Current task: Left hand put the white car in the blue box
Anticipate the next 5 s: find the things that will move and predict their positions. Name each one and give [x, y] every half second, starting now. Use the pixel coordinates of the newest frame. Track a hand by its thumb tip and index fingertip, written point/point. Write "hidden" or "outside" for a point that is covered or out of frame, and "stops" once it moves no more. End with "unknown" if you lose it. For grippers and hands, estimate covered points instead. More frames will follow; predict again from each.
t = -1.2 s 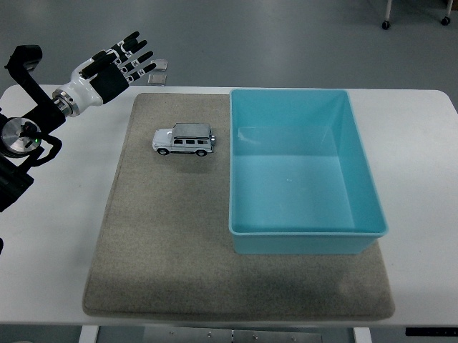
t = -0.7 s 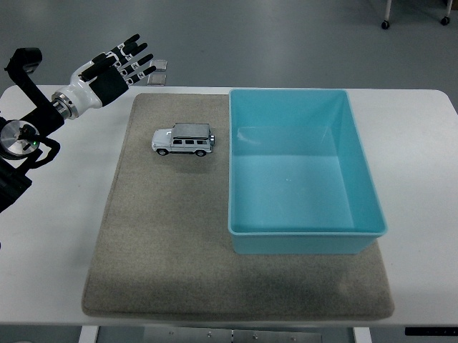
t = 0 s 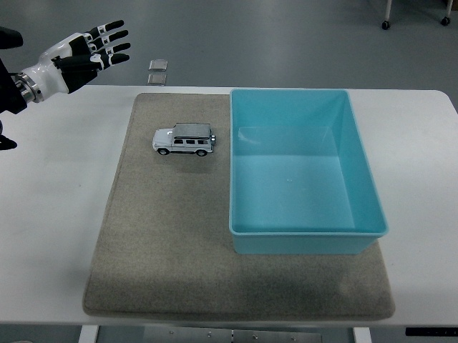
white toy car: [184, 140] [184, 140] [184, 140] [184, 140] [184, 140] [184, 140] [184, 139] [178, 125] [173, 83] [268, 110] [286, 148]
left robot hand: [128, 57]/[122, 23] [128, 101]/[136, 49] [127, 129]/[146, 72] [133, 143]/[160, 89] [172, 152]/[198, 100] [186, 152]/[210, 107] [187, 153]/[206, 123] [182, 137]/[197, 109] [178, 97]/[195, 67] [268, 123]/[292, 93] [282, 144]/[317, 98]

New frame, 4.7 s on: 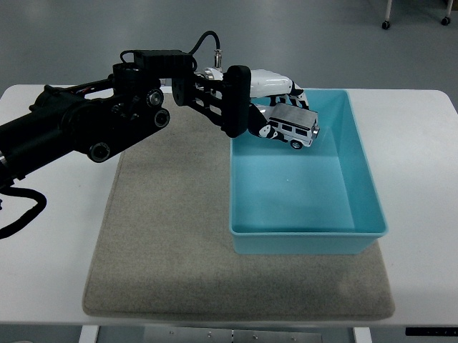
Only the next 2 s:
white toy car: [285, 125] [287, 161] [287, 168] stops
left robot hand: [283, 137]/[308, 109] [281, 147]/[321, 92] [223, 65]/[226, 24] [177, 46]/[170, 19] [151, 35]/[147, 16]

